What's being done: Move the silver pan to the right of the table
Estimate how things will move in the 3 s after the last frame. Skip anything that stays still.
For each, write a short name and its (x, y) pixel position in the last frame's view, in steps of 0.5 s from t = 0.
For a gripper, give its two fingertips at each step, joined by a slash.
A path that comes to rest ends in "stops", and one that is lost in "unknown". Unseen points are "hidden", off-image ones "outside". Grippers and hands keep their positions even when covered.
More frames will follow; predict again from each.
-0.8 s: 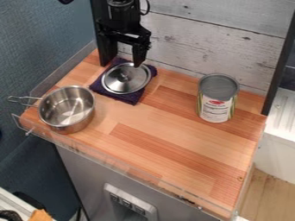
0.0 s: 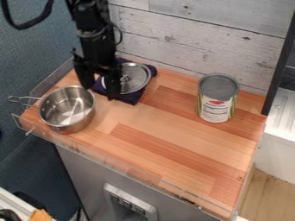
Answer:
silver pan: (66, 109) (66, 109) (67, 109) (85, 116) (113, 128) (141, 140) (158, 147)
black robot gripper: (87, 89)/(112, 100) (80, 106)/(101, 117) (84, 117)/(96, 124) (104, 126)/(111, 130) (133, 141)/(140, 146) (162, 156)/(170, 161) (180, 165)/(187, 170)

